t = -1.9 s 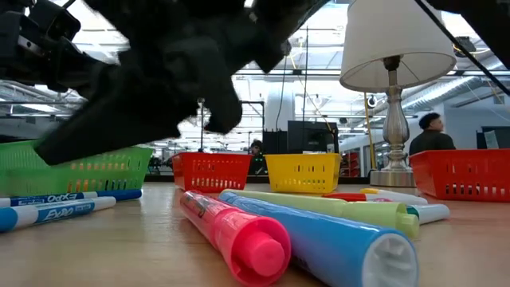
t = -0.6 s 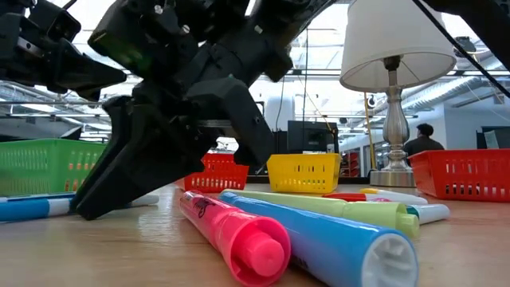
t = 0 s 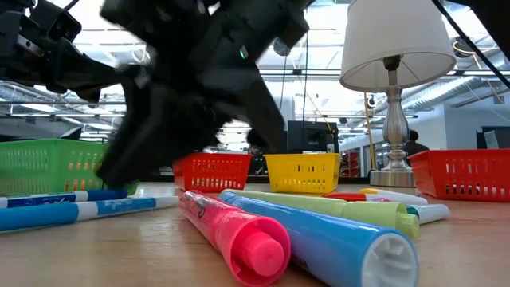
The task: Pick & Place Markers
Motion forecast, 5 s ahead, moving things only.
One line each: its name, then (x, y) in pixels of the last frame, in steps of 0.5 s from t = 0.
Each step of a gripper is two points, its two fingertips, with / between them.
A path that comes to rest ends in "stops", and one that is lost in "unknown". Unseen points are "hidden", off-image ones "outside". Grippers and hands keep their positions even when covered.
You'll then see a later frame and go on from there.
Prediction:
light blue Expo marker: (80, 211) (85, 212) (87, 212) (103, 205) (80, 210) (106, 247) (154, 255) (173, 255) stops
robot's left gripper: (126, 77)/(124, 75) (125, 81)/(123, 79) (126, 81)/(123, 79) (126, 81)/(123, 79) (126, 76)/(124, 73) (126, 76)/(124, 73) (126, 76)/(124, 73) (125, 75)/(123, 72) (106, 59)/(101, 55) (16, 71)/(3, 63) (73, 130)/(63, 126)
robot's right gripper: (106, 188)/(99, 179) (135, 223)/(120, 209) (169, 258)/(160, 253) (155, 226)/(153, 224) (160, 66)/(160, 66) (222, 43)/(222, 43) (233, 57)/(233, 57) (235, 50)/(235, 50) (252, 99)/(252, 99) (274, 149)/(274, 149) (274, 127)/(274, 127)

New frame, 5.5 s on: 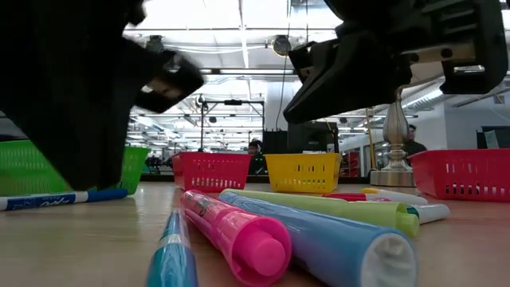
light blue Expo marker: (173, 255) (173, 255) (173, 255) (172, 258) (190, 249) (154, 232) (114, 217) (113, 210) (121, 204) (130, 204) (139, 205)
dark blue Expo marker: (54, 200) (54, 200) (55, 200) (60, 199) (66, 200) (69, 201) (72, 201) (72, 200) (69, 198) stops
pink highlighter: (235, 234) (235, 234) (235, 234) (236, 234) (253, 227) (260, 224) (265, 223) (272, 222) stops
blue highlighter: (325, 241) (325, 241) (325, 241) (325, 241) (347, 231) (358, 227) (360, 227) stops
robot's left gripper: (116, 188)/(99, 188) (150, 191)/(128, 195) (204, 190)/(124, 217) (188, 220)/(125, 241) (137, 257)/(114, 264) outside (50, 255)/(44, 258) (78, 205)/(75, 206) (85, 200)/(83, 202) (145, 193)/(144, 194) (166, 191)/(164, 192)
robot's right gripper: (280, 127)/(280, 127) (284, 132)/(284, 132) (292, 122)/(292, 122) (295, 128)/(295, 128) (297, 130)/(297, 130) (297, 130)/(297, 130) (296, 127)/(296, 127) (295, 126)/(295, 126) (294, 126)/(294, 126) (292, 121)/(292, 121) (292, 122)/(292, 122)

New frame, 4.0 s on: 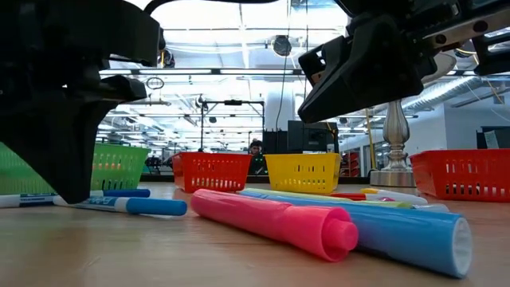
light blue Expo marker: (121, 204) (130, 204) (139, 205) (146, 205) (152, 204) (164, 203) (189, 199) (207, 196) (213, 194) stops
pink highlighter: (276, 222) (275, 222) (275, 222) (275, 222) (275, 223) (272, 223) (251, 224) (242, 224) (251, 224) stops
robot's left gripper: (85, 200)/(83, 202) (145, 193)/(144, 194) (166, 191)/(164, 192) (153, 161)/(127, 165) (169, 198)/(121, 212) (175, 221)/(168, 224) (201, 215)/(197, 218) (219, 200)/(215, 204) (225, 192)/(220, 198) (233, 128)/(228, 128) outside
robot's right gripper: (294, 126)/(294, 126) (292, 121)/(292, 121) (292, 122)/(292, 122) (293, 124)/(293, 124) (297, 130)/(297, 130) (300, 134)/(300, 134) stops

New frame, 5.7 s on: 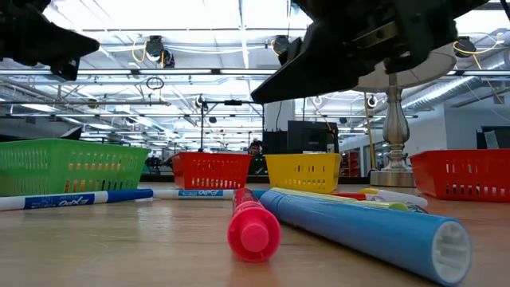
light blue Expo marker: (213, 194) (213, 194) (213, 194) (213, 194) (213, 194) (212, 195) (208, 196) (241, 141) (239, 102) (237, 63) (227, 67)
dark blue Expo marker: (72, 199) (72, 199) (72, 199) (72, 199) (72, 199) (72, 199) (56, 201) (57, 203) (58, 207) (59, 210) (60, 213)
robot's left gripper: (98, 44)/(97, 44) (95, 64)/(94, 63) (95, 51)/(95, 51) (93, 60)/(89, 57) stops
robot's right gripper: (249, 104)/(249, 104) (254, 123)/(254, 123) (232, 109)/(232, 109) (219, 170)/(216, 171) (217, 190)/(216, 186) (223, 219)/(222, 214) (245, 237)/(244, 236) (235, 153)/(236, 152) (207, 16)/(208, 17) (236, 15)/(236, 16) (225, 42)/(225, 44)

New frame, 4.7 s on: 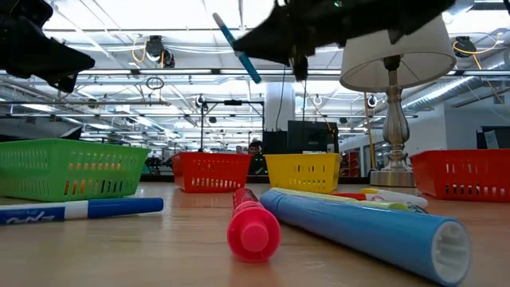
light blue Expo marker: (237, 48) (220, 80) (203, 112) (201, 133) hidden hidden hidden hidden hidden hidden hidden
robot's left gripper: (94, 63)/(89, 60) (94, 62)/(90, 60) (94, 63)/(90, 60) (93, 68)/(89, 66) (94, 66)/(90, 63) (91, 67)/(87, 64) (90, 69)/(86, 66) (100, 58)/(97, 55) (111, 33)/(109, 32) (118, 46)/(118, 46) (115, 47)/(115, 47)
robot's right gripper: (235, 50)/(235, 51) (223, 36)/(224, 37) (203, 111)/(204, 111) (200, 144)/(202, 144) (201, 149)/(205, 150) (208, 69)/(212, 74) outside outside (361, 24)/(361, 24) (360, 29)/(360, 29) (381, 44)/(381, 44)

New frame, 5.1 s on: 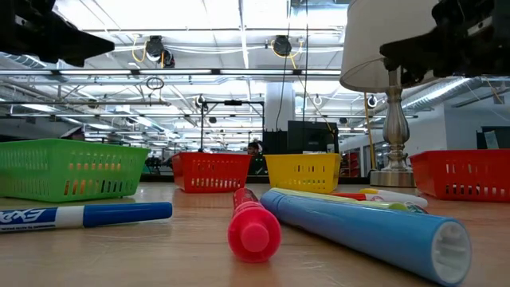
robot's right gripper: (383, 47)/(383, 47) (380, 71)/(380, 71) (378, 83)/(378, 83) (377, 75)/(377, 75) (375, 72)/(375, 72) (359, 66)/(359, 66) (348, 119)/(348, 119) (362, 125)/(362, 125) (387, 161)/(388, 159) (372, 199)/(379, 197) (380, 211)/(385, 208)

